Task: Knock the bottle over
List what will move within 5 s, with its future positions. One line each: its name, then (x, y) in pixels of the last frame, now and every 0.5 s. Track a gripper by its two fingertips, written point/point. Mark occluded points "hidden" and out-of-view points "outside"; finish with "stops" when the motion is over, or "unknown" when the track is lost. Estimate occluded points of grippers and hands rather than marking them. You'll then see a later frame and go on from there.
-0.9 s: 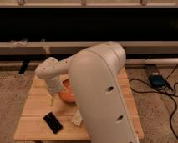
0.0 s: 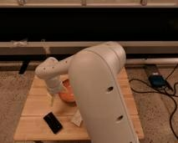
robot's right gripper: (52, 108)/(67, 95) (52, 108)/(67, 95) (52, 108)/(67, 95) (52, 108)/(67, 95) (61, 100)/(77, 89) (71, 89)/(86, 78) (80, 79)/(94, 68) (86, 75)/(100, 64) (94, 75)/(109, 65) (95, 79)/(108, 70) (90, 80)/(102, 72)

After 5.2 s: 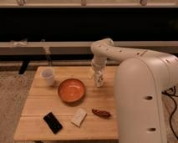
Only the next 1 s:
small white bottle: (99, 77) (97, 77) (98, 90)
robot's right gripper: (90, 81)/(102, 72) (86, 82)/(98, 73) (73, 91)/(85, 80)

